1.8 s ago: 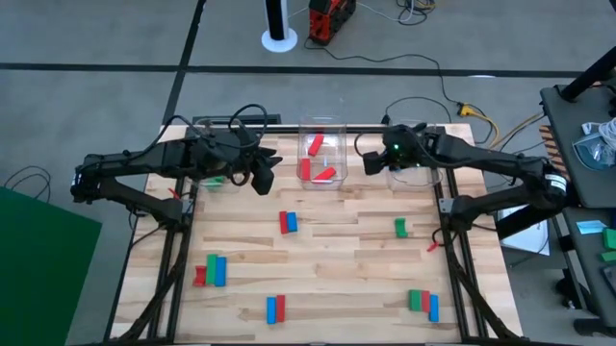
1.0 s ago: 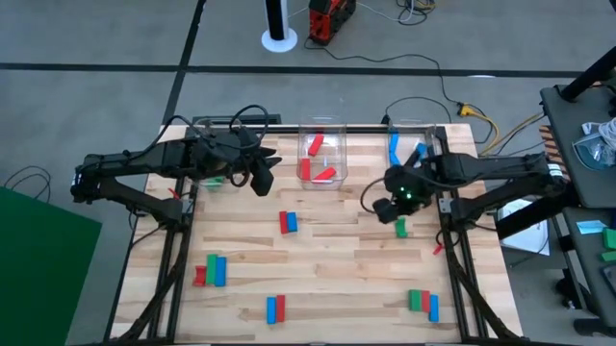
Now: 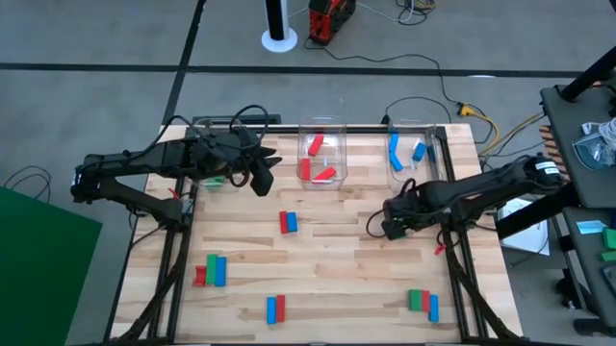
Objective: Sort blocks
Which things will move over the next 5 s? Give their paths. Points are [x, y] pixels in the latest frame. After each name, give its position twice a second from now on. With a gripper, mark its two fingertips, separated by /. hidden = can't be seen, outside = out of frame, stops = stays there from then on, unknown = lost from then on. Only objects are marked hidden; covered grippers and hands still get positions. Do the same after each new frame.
green arch block: hidden [400, 228] hidden hidden hidden [333, 230] [331, 227] stops
left gripper: [283, 159]/[277, 151] [283, 159]/[277, 151] [283, 159]/[277, 151] [290, 168]/[287, 158] [302, 190]/[302, 178] [314, 213]/[318, 198] [318, 229]/[325, 210] [325, 235]/[333, 213] stops
right gripper: [393, 225]/[411, 229] [394, 228]/[410, 231] [395, 228]/[407, 231] [383, 226]/[392, 231] [363, 230]/[370, 237] [343, 235]/[348, 243] [337, 232]/[342, 241] [334, 230]/[340, 239] [333, 230]/[339, 239] [334, 230]/[340, 239] [332, 226]/[338, 233]

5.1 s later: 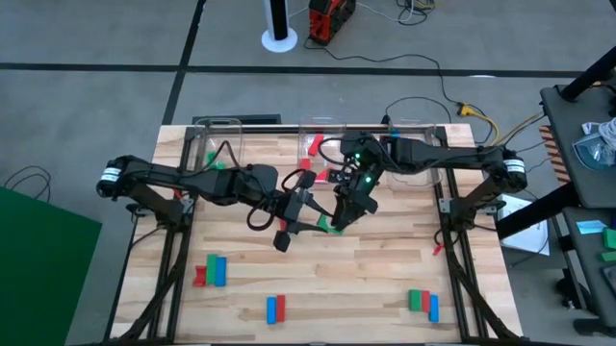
green arch block: [328, 225] hidden hidden hidden [225, 134] [227, 138] stops
left gripper: [327, 231]/[333, 217] [278, 192]/[283, 182] [229, 154]/[233, 146] [222, 136]/[229, 132] [221, 135]/[230, 132] [219, 134]/[235, 132] [221, 144]/[238, 140] [226, 161]/[239, 154] [232, 178]/[240, 168] [241, 202]/[242, 189] [249, 228]/[246, 213]
right gripper: [331, 225]/[338, 232] [335, 211]/[339, 216] [339, 197]/[341, 201] [338, 195]/[340, 199] [338, 195]/[340, 199] [338, 195]/[340, 199] [337, 200]/[339, 205] [337, 209]/[337, 216] [336, 218]/[336, 227] [327, 228]/[326, 239] [313, 244]/[312, 256]

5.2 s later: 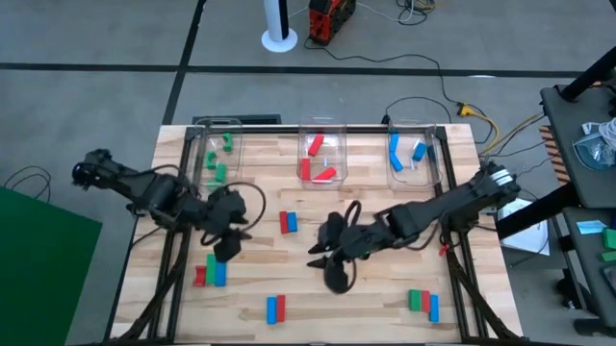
left gripper: [252, 237]/[248, 222] [251, 264]/[247, 248] [249, 285]/[245, 268] stops
right gripper: [308, 252]/[307, 264] [294, 275]/[294, 290] [282, 294]/[284, 312] [280, 296]/[282, 314] [278, 298]/[280, 317] stops

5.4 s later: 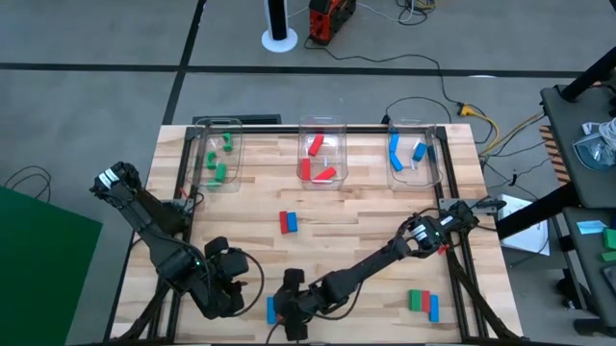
red rectangular block: [280, 309] [280, 309] [280, 309] [280, 309] [280, 309] [280, 309] [281, 306] [281, 304] [288, 266] [295, 194] [308, 158]
left gripper: [247, 284]/[244, 267] [247, 284]/[244, 267] [247, 283]/[244, 267] [247, 282]/[244, 267] [246, 282]/[244, 266] [246, 282]/[244, 266] [246, 281]/[243, 266] [245, 281]/[243, 265] [245, 277]/[242, 262] [243, 266]/[239, 252] [235, 259]/[235, 245]
right gripper: [276, 297]/[278, 318] [278, 296]/[280, 321] [279, 294]/[280, 323] [280, 292]/[281, 323] [280, 292]/[281, 322] [280, 293]/[281, 322] [281, 291]/[282, 320] [281, 289]/[283, 318] [288, 255]/[289, 279] [298, 184]/[294, 205] [312, 149]/[306, 169]

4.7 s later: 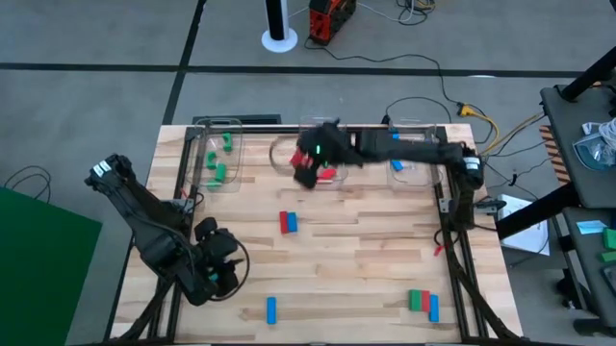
red rectangular block: [298, 158] [315, 159] [326, 159] [326, 158] [325, 157] [323, 157] [321, 157] [321, 156] [321, 156] [315, 154] [309, 152]
left gripper: [243, 259]/[237, 247] [229, 259]/[234, 243] [221, 259]/[233, 241] [221, 258]/[235, 240] [221, 257]/[236, 239] [221, 257]/[236, 238] [221, 256]/[236, 237] [221, 255]/[236, 235] [221, 255]/[237, 234] stops
right gripper: [302, 149]/[295, 168] [318, 150]/[312, 170] [328, 149]/[322, 171] [329, 148]/[322, 170] [328, 148]/[321, 169] [327, 148]/[319, 169] [326, 147]/[317, 168] [325, 147]/[316, 168] [325, 146]/[316, 166] [320, 145]/[310, 165] [315, 143]/[304, 162]

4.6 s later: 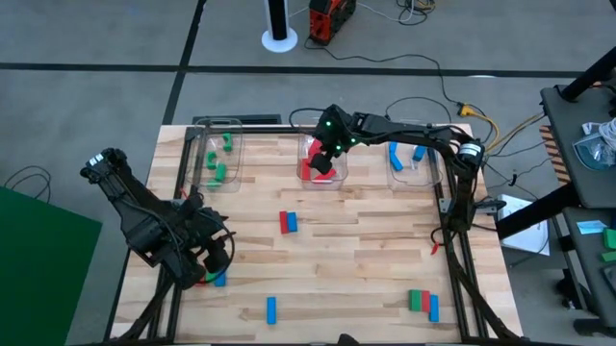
left gripper: [221, 254]/[236, 233] [221, 252]/[234, 230] [222, 249]/[234, 227] [224, 244]/[235, 223] [224, 241]/[235, 219] [224, 240]/[234, 218] [224, 240]/[234, 217] [224, 240]/[234, 217] [226, 240]/[236, 217] [228, 238]/[239, 219] [223, 251]/[235, 237]
right gripper: [319, 144]/[309, 164] [314, 142]/[303, 161] [314, 142]/[301, 159] [320, 141]/[308, 158] [323, 141]/[313, 159] [325, 140]/[317, 158] [326, 138]/[319, 157] [327, 139]/[319, 161] [341, 135]/[331, 151] [362, 161]/[354, 175] [373, 187]/[367, 201]

